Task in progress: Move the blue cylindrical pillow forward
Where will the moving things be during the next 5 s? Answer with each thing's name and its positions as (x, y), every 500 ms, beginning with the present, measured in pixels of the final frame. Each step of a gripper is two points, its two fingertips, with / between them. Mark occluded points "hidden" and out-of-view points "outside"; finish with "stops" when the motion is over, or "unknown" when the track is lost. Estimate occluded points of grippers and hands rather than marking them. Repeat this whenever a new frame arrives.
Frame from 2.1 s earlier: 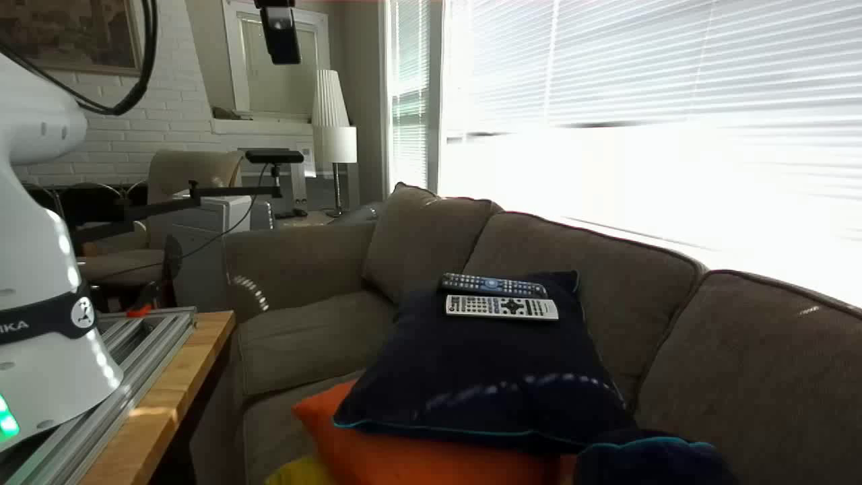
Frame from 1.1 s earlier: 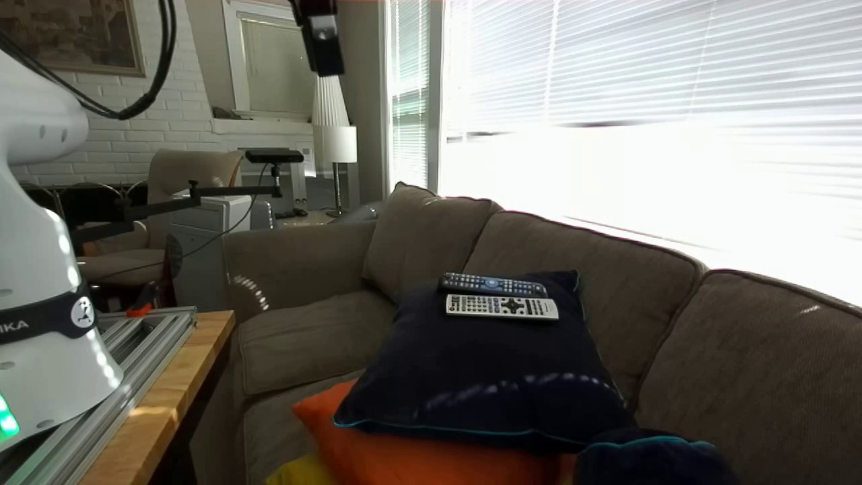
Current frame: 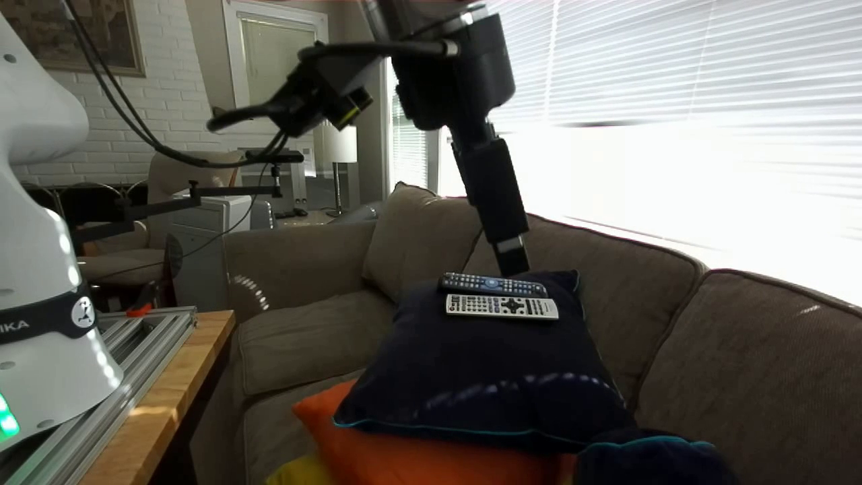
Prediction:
blue cylindrical pillow: (655, 466) (655, 466) (655, 466) (655, 466) (655, 466) (655, 466) (655, 467) (655, 470) (655, 474) (717, 404) (780, 335)
gripper: (515, 271)/(495, 224) (527, 282)/(506, 233) (558, 338)/(517, 287) (633, 372)/(565, 323) (707, 432)/(621, 374) outside/(637, 431) outside/(635, 424) outside/(626, 476) outside/(691, 477) (811, 373)/(806, 370) outside

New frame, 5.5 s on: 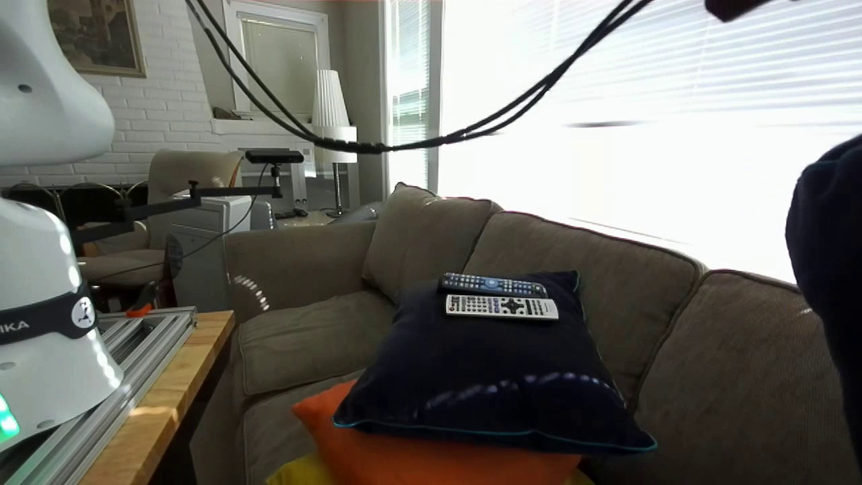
blue cylindrical pillow: (838, 269) (838, 314) (838, 358) (858, 327) hidden (846, 426) (838, 422) (826, 418) (817, 419) (807, 420) (755, 429)
gripper: outside outside outside outside outside outside outside outside outside/(830, 334) outside/(799, 351) outside/(774, 350)

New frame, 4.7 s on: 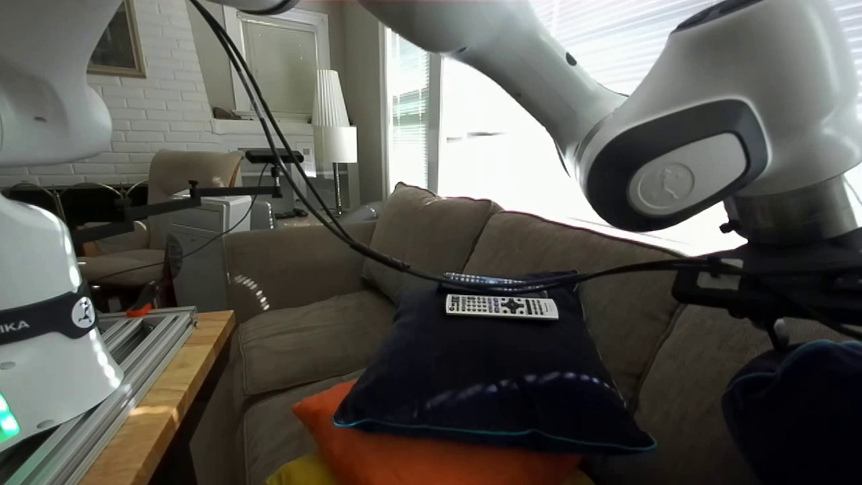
blue cylindrical pillow: (803, 420) (712, 437) (622, 453) (550, 466) stops
gripper: outside/(788, 348) outside/(753, 357) (814, 415)/(704, 364) (739, 443)/(647, 377) outside/(558, 423) outside/(528, 458) outside outside outside outside outside

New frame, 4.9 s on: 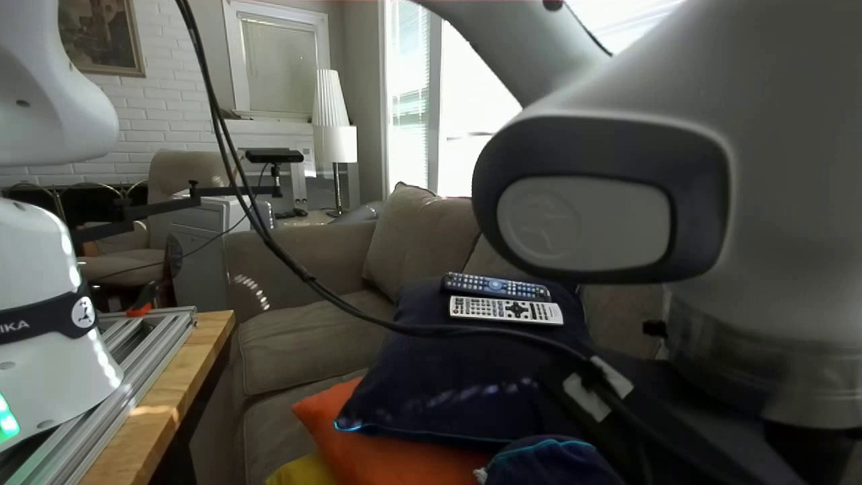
blue cylindrical pillow: (551, 467) (551, 467) (551, 467) (551, 467) (551, 467) (551, 467) (552, 469) (557, 473) (565, 478) (588, 471) (685, 443)
gripper: outside outside outside/(667, 459) outside outside outside outside outside outside outside outside

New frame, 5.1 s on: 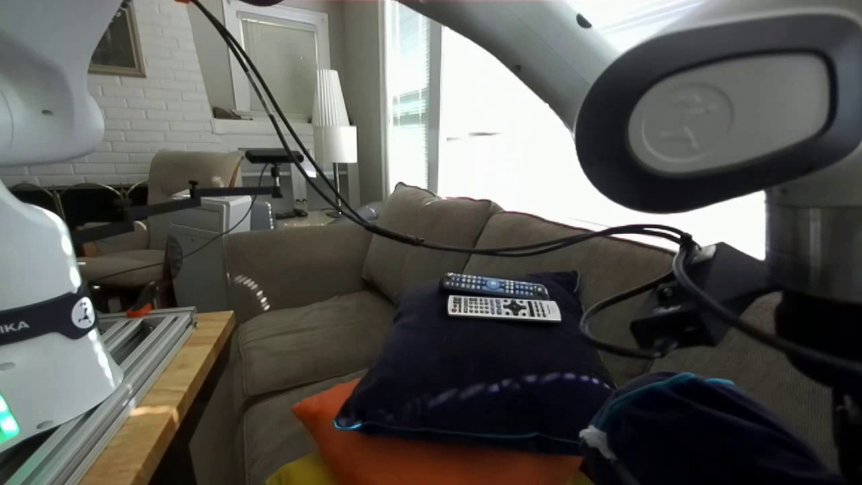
blue cylindrical pillow: (700, 439) (740, 424) (727, 439) (725, 459) (736, 466) (748, 463) (751, 461) (754, 458) (718, 463) stops
gripper: outside outside outside outside outside outside outside outside outside outside outside/(850, 330)

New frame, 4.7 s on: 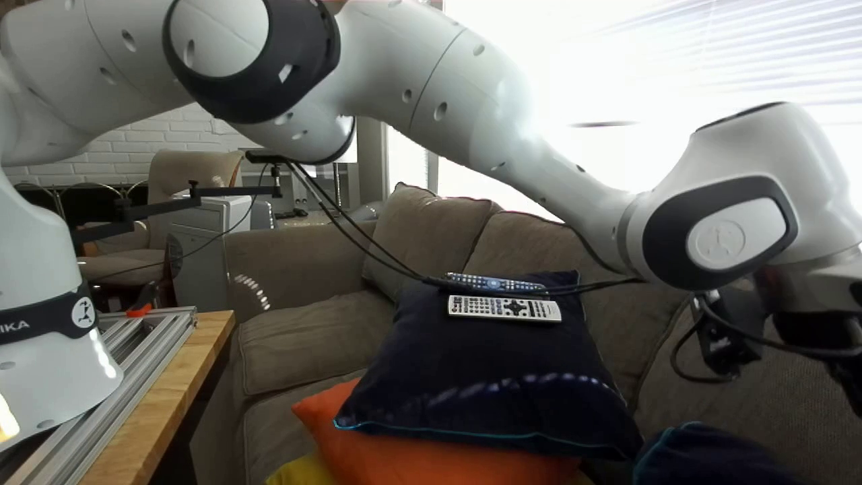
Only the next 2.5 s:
gripper: outside outside/(812, 267) (743, 207)/(679, 190) (574, 192)/(539, 174) (520, 206)/(487, 185) (494, 220)/(466, 196)

